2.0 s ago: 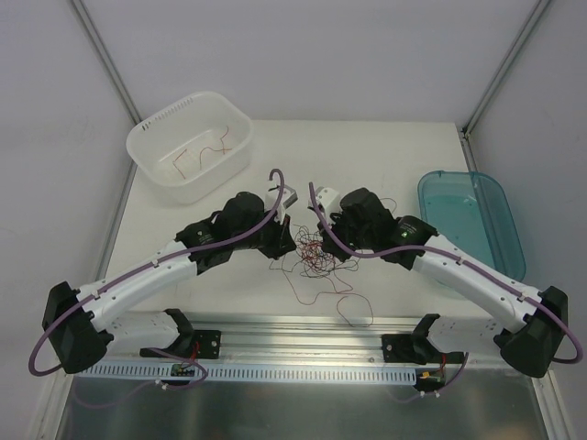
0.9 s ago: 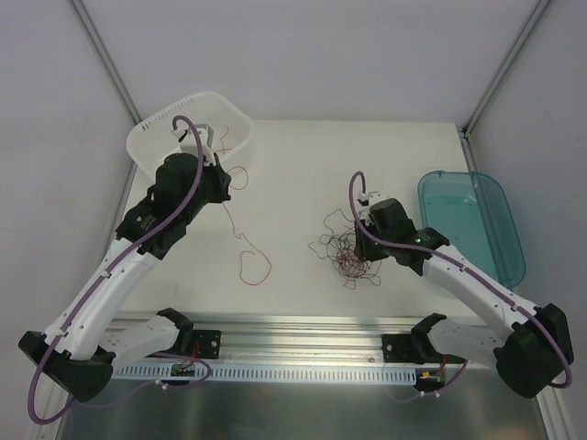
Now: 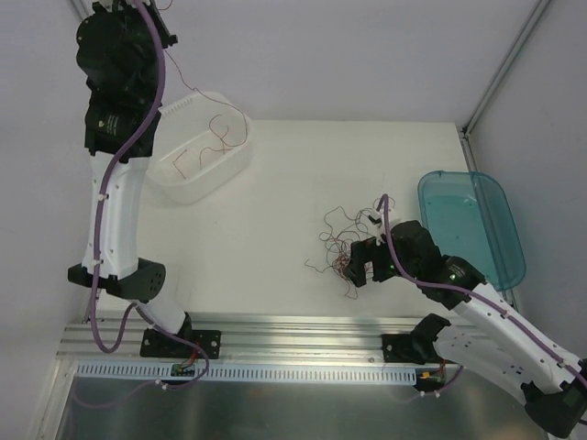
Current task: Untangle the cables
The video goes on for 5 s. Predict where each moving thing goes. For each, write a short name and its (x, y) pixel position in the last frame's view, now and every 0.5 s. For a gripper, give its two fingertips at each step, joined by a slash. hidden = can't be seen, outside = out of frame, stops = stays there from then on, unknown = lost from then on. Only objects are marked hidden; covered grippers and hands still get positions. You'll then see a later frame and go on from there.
tangled bundle of black and red cables: (347, 247) (347, 247) (347, 247) (347, 247) (345, 247) (336, 246) (332, 241) (329, 240) (328, 239) (330, 238) (353, 243)
thin red cable: (208, 97) (186, 146) (183, 166) stops
thin red cable: (348, 264) (348, 264) (348, 264) (347, 264) (345, 264) (327, 262) (319, 254) (318, 251) (316, 249) (309, 248) (341, 254)
robot's left gripper: outside (157, 66)/(158, 66) (172, 128)/(205, 121) (251, 242)/(280, 242) (261, 278)/(290, 280) (282, 273)/(311, 273) (292, 280)/(320, 283) (299, 263)/(320, 285) (311, 277)/(312, 281) (283, 248)/(284, 248) (232, 217)/(233, 217)
robot's right gripper: (345, 271)/(371, 259) (346, 281)/(372, 270) (343, 279)/(371, 269) (346, 268)/(370, 263) (354, 263)/(368, 261) (334, 262)/(334, 262) (327, 252)/(327, 252) (319, 251)/(319, 251) (318, 253)/(318, 253) (331, 249)/(331, 249) (356, 252)/(368, 254)

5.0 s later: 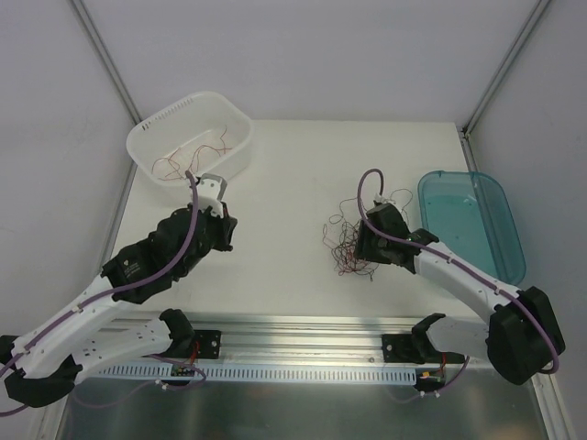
thin red cable: (344, 255) (340, 266) (351, 267) (352, 267) (352, 268) (338, 270) (323, 269) (294, 260) (245, 240) (232, 237) (234, 243)
robot's left gripper: (236, 219)/(236, 219) (285, 255)/(304, 263) (334, 254)/(349, 268) (330, 263)/(340, 274) (334, 268)/(334, 268) (326, 265)/(326, 265) (319, 265)/(320, 265) (273, 243)/(273, 243) (201, 232)/(202, 232) (191, 233)/(192, 233) (211, 243)/(212, 242)
robot's right gripper: (355, 253)/(369, 255) (358, 245)/(376, 245) (364, 249)/(396, 249) (374, 250)/(406, 252) (368, 248)/(399, 251) (341, 245)/(364, 247) (330, 248)/(350, 249) (349, 254)/(351, 254) (378, 240)/(378, 240) (376, 230)/(376, 230) (339, 248)/(362, 244)

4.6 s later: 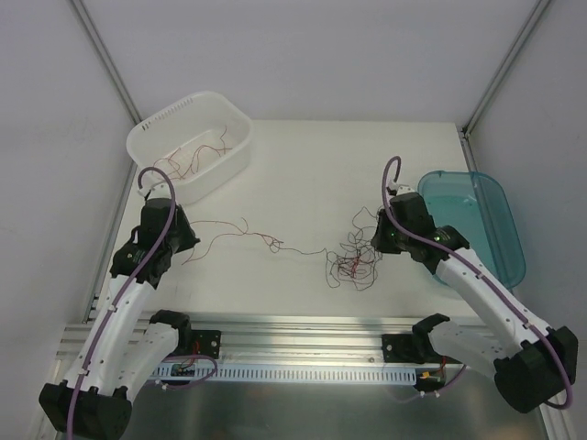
tangled bundle of black and red cables: (359, 254) (351, 255) (345, 257) (345, 257) (349, 254) (371, 242) (367, 248) (363, 255) (360, 259) stops
thin red cable: (232, 238) (234, 245) (235, 250) (231, 247) (228, 243) (223, 234) (237, 250) (252, 266) (262, 277) stops
robot's left gripper: (192, 232)/(193, 232) (214, 244)/(214, 244) (209, 240)/(210, 240) (205, 238)/(205, 238) (199, 237)/(199, 237) (176, 239)/(177, 239) (203, 238)/(203, 238) (231, 266)/(241, 263) (246, 254)/(267, 257) (272, 262)/(288, 273) (289, 258)/(300, 274)
robot's right gripper: (373, 242)/(375, 242) (322, 248)/(343, 240) (291, 268)/(309, 256) (298, 271)/(313, 260) (314, 260)/(315, 260) (375, 220)/(375, 220) (361, 229)/(361, 229) (337, 263)/(355, 257) (319, 252)/(338, 243) (323, 261)/(341, 253) (328, 259)/(350, 249)

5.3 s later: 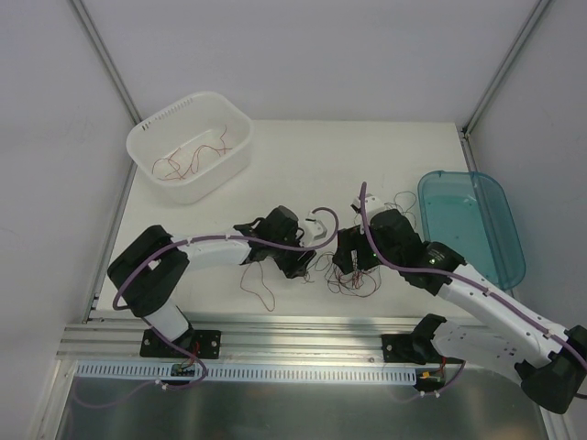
thin red cable: (268, 280) (276, 285) (279, 295) (280, 299) (280, 299) (279, 299) (278, 298) (279, 296) (277, 296) (271, 298) (271, 298)
robot's left gripper: (298, 261)/(305, 273) (306, 267)/(306, 268) (301, 260)/(302, 261) (292, 265)/(292, 266) (289, 262)/(289, 262) (285, 264)/(286, 264) (282, 264)/(283, 264) (283, 266)/(284, 266) (285, 271)/(286, 271) stops
robot's right gripper: (334, 258)/(358, 249) (335, 259)/(358, 250) (319, 263)/(338, 256) (301, 261)/(316, 255) (297, 265)/(306, 261) (298, 261)/(302, 258) (288, 261)/(288, 261) (288, 256)/(288, 256) (320, 239)/(320, 239) (301, 253)/(309, 249) (299, 256)/(308, 253)

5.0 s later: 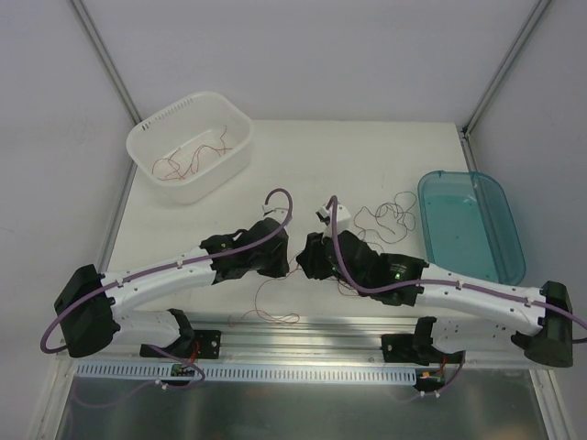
tangled bundle of black and red cables: (360, 259) (360, 259) (357, 258) (330, 252) (319, 250) (317, 251) (314, 250) (313, 251) (313, 251) (317, 249) (334, 241)
thin red cable: (271, 298) (271, 298) (268, 277) (259, 271) (255, 269) (256, 271) (259, 272) (261, 273) (261, 273) (261, 273) (256, 273)
robot's left gripper: (288, 268)/(289, 269) (288, 268)/(289, 268) (267, 256)/(267, 256) (244, 249)/(245, 249) (251, 255)/(251, 255) (253, 255)/(254, 255) (254, 255)/(254, 255) (253, 255)/(254, 255) (252, 257)/(253, 257) (252, 258)/(252, 258) (241, 264)/(241, 264)
robot's right gripper: (298, 257)/(307, 254) (295, 260)/(301, 259) (314, 251)/(314, 251) (359, 240)/(359, 240) (317, 256)/(338, 247) (299, 265)/(316, 253) (295, 257)/(306, 248) (307, 248)/(307, 248) (305, 244)/(315, 236) (297, 254)/(303, 248) (332, 232)/(332, 232)

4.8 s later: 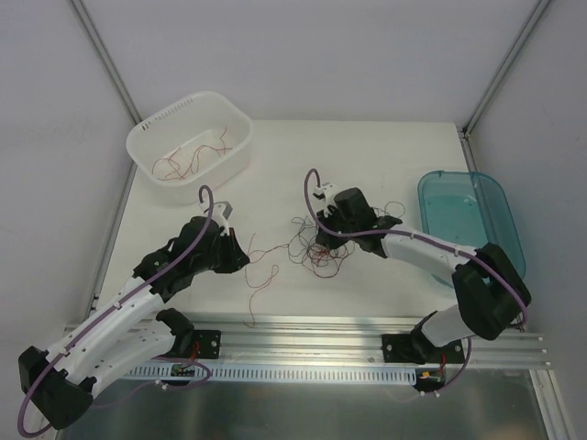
tangled bundle of black and red cables: (325, 245) (353, 232) (375, 221) (348, 248) (340, 254) (341, 252) stops
thin red cable: (260, 273) (247, 273) (237, 273) (243, 258) (246, 202) (226, 148) (199, 99) (188, 107) (197, 145) stops
robot's left gripper: (248, 259)/(249, 259) (232, 265)/(233, 265) (219, 268)/(220, 268) (228, 244)/(228, 243) (239, 178)/(240, 178) (210, 84)/(211, 84) (170, 54)/(171, 54) (166, 88)/(167, 88) (168, 147)/(200, 138) (252, 221)/(282, 225) (303, 245)/(332, 251)
robot's right gripper: (316, 240)/(316, 240) (352, 217)/(352, 217) (388, 204)/(388, 204) (338, 238)/(349, 238) (332, 249)/(353, 242) (343, 260)/(363, 251) (342, 269)/(362, 260) (341, 272)/(361, 264) (343, 270)/(364, 263) (343, 265)/(363, 263) (350, 264)/(372, 264)

